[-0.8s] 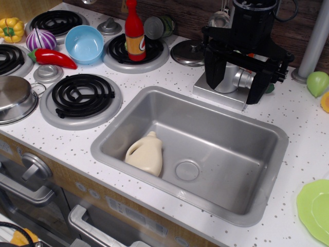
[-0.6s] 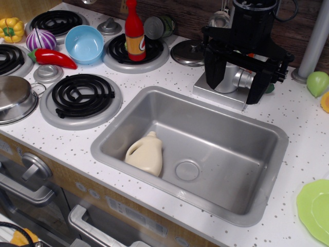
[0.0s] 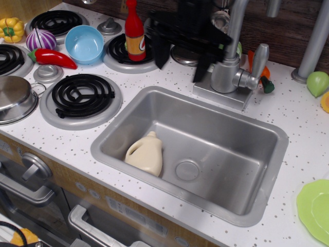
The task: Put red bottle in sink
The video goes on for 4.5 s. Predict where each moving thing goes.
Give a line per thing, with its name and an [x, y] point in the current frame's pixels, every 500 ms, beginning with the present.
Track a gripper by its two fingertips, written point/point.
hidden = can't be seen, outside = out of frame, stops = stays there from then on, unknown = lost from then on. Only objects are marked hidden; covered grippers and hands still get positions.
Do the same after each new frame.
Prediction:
red bottle: [135, 34] [135, 34] [135, 34] [135, 34] [134, 34] [134, 34] [135, 36] [144, 37] [179, 51] [208, 113]
black robot gripper: [160, 68]/[197, 82] [111, 34]/[143, 46] [105, 21]/[134, 31] [107, 13]/[135, 23] [111, 11]/[134, 20] [116, 12]/[132, 17] [120, 13]/[131, 18] [121, 16]/[133, 22] outside [195, 85]/[213, 91]

